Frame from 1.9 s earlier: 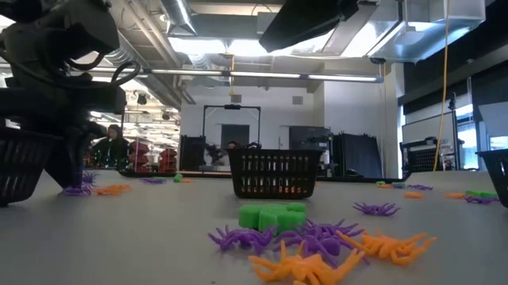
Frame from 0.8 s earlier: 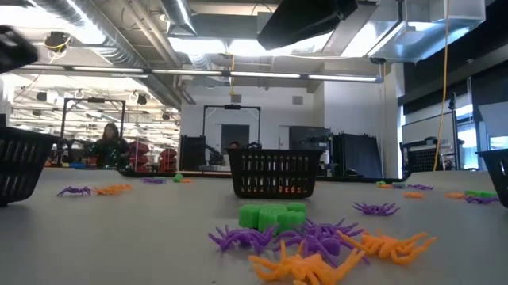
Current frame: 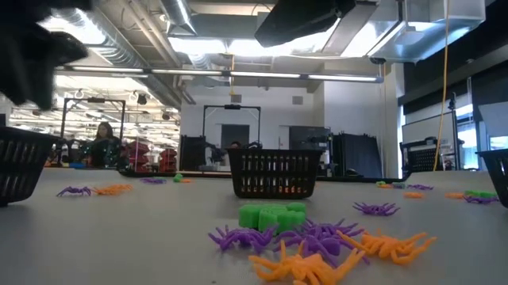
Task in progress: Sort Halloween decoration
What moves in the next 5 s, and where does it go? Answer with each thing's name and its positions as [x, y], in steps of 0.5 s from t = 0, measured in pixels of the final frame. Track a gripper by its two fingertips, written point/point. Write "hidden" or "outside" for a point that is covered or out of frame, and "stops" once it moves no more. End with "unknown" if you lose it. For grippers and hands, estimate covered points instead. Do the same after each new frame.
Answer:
orange toy spider: [118, 188] [118, 188] [118, 188] [118, 188] [123, 188] [134, 180] [178, 136] [238, 99] [252, 188] stops
robot's left gripper: [47, 111]/[23, 106] [115, 137]/[104, 134] [124, 167]/[118, 166] [123, 184]/[118, 184] [119, 190]/[114, 192] [118, 191]/[117, 191] [176, 134]/[176, 134] [238, 91]/[238, 91] [256, 134]/[256, 133] [165, 145]/[158, 142] [120, 162]/[109, 160]
robot's right gripper: [258, 41]/[263, 47] [259, 41]/[263, 47] [259, 41]/[262, 47] [258, 40]/[262, 46] [257, 39]/[261, 45] [257, 39]/[261, 45] [262, 46]/[265, 51] [290, 17]/[292, 23] [295, 11]/[296, 16] stops

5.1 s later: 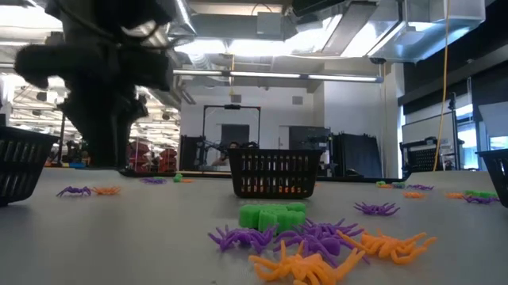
orange toy spider: [106, 191] [106, 190] [112, 187] [172, 147] [249, 118] [256, 186] stops
robot's left gripper: [121, 170]/[111, 169] [114, 199]/[105, 200] [117, 197]/[117, 197] [180, 146]/[180, 146] [258, 88]/[258, 88] [215, 117]/[212, 115] [99, 164]/[86, 161] [90, 178]/[73, 174] [75, 179]/[47, 178] [93, 176]/[63, 177] [94, 197]/[65, 199]
robot's right gripper: [294, 9]/[296, 15] [294, 10]/[296, 16] [294, 10]/[296, 16] [295, 10]/[296, 16] [296, 13]/[298, 18] [301, 19]/[302, 24] stops

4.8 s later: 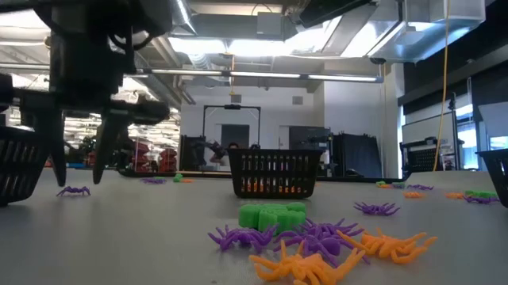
purple toy spider: [75, 191] [94, 189] [97, 190] [93, 182] hidden hidden hidden hidden hidden hidden hidden
robot's left gripper: [92, 186]/[62, 188] [106, 195]/[81, 197] [104, 195]/[98, 195] [99, 192]/[99, 192] [98, 120]/[98, 120] outside outside [74, 15]/[55, 7] outside [168, 13]/[167, 12] [168, 14]/[167, 13]
robot's right gripper: [302, 22]/[304, 26] [302, 21]/[303, 26] [302, 21]/[303, 26] [301, 20]/[303, 26] [301, 20]/[303, 26] [300, 18]/[302, 25] [299, 16]/[300, 22] [334, 23]/[325, 39] [369, 91]/[360, 99] [384, 201]/[372, 196] [384, 212]/[375, 208]

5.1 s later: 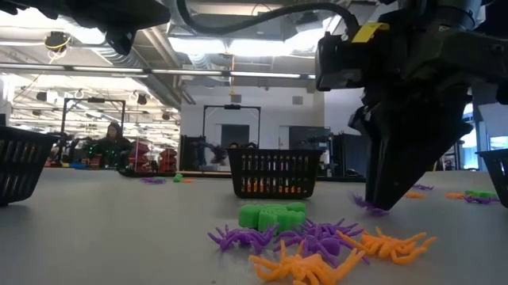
orange toy spider: [252, 188] [252, 188] [252, 188] [252, 188] [252, 188] [252, 188] [252, 188] [252, 188] [252, 188] [263, 189] [263, 189]
orange toy spider: [256, 186] [256, 186] [256, 186] [256, 186] [256, 186] [256, 186] [256, 186] [256, 186] [256, 186] [266, 187] [266, 187]
purple toy spider: [371, 206] [371, 206] [306, 154] [242, 85] [211, 115] [203, 193] [203, 193] [203, 193] [203, 193] [213, 193] [214, 193]
orange toy spider: [387, 246] [387, 246] [387, 246] [387, 246] [387, 246] [387, 246] [387, 246] [387, 246] [387, 246] [420, 248] [417, 247]
purple toy spider: [329, 232] [329, 232] [329, 232] [329, 232] [329, 232] [329, 232] [329, 232] [329, 232] [329, 232] [355, 233] [353, 233]
robot's left gripper: [168, 14]/[167, 13] [168, 16]/[167, 14] [166, 18]/[166, 17] [166, 18]/[165, 15] [169, 49]/[158, 35] [171, 54]/[161, 40] [186, 125]/[182, 120] [204, 180]/[201, 179] [193, 189]/[188, 192] [206, 202]/[202, 207] [195, 206]/[194, 207]
robot's right gripper: [379, 210]/[372, 208] [374, 207]/[374, 207] [303, 131]/[303, 131] [231, 42]/[231, 42] [206, 30]/[206, 30] [204, 56]/[205, 58] [243, 78]/[245, 79] [255, 65]/[256, 65] [256, 66]/[258, 66] [255, 65]/[257, 65] [260, 68]/[261, 68]

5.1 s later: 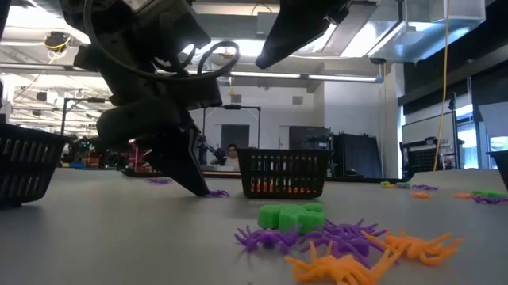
purple toy spider: [214, 193] [178, 146] [149, 108] hidden hidden hidden hidden hidden hidden hidden hidden
orange toy spider: [414, 247] [401, 246] [391, 245] [391, 245] [391, 245] [391, 245] [384, 245] [373, 244] [375, 233] [349, 178] [295, 118]
purple toy spider: [351, 233] [340, 232] [332, 231] [332, 231] [332, 231] [332, 231] [329, 231] [326, 232] [341, 223] [346, 225] [339, 231]
robot's left gripper: [194, 204]/[194, 204] [184, 185]/[184, 185] [88, 91]/[88, 91] outside [44, 43]/[23, 32] outside outside outside outside outside [183, 4]/outside
robot's right gripper: [260, 68]/[261, 68] [261, 68]/[262, 68] [269, 60]/[270, 61] [268, 28]/[269, 30] [291, 34]/[288, 39] [341, 113]/[333, 118] [395, 184]/[353, 194] [396, 276]/[360, 259] [392, 260]/[384, 257] [385, 176]/[384, 176] [294, 114]/[294, 114]

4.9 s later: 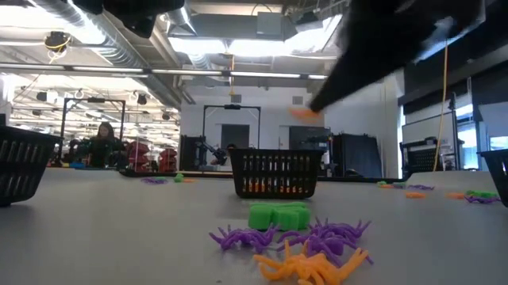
orange toy spider: [306, 113] [278, 145] [276, 184] stops
purple toy spider: [339, 231] [339, 231] [339, 231] [339, 231] [339, 231] [339, 232] [329, 174] [262, 66] [212, 22] [194, 5] hidden
robot's left gripper: outside [187, 11]/[181, 5] [185, 16]/[179, 9] [184, 21]/[178, 15] [186, 22]/[180, 16] [186, 22]/[181, 17] [186, 22]/[181, 17] [183, 24]/[176, 20] [186, 21]/[177, 23] [181, 4]/[170, 6] outside
robot's right gripper: [310, 112]/[310, 112] [281, 129]/[281, 129] [280, 131]/[285, 131] [316, 86]/[304, 98] [368, 210]/[337, 200] [379, 245]/[356, 234] [370, 210]/[370, 209] [280, 64]/[280, 64] [221, 18]/[221, 18] [207, 2]/[207, 2] outside

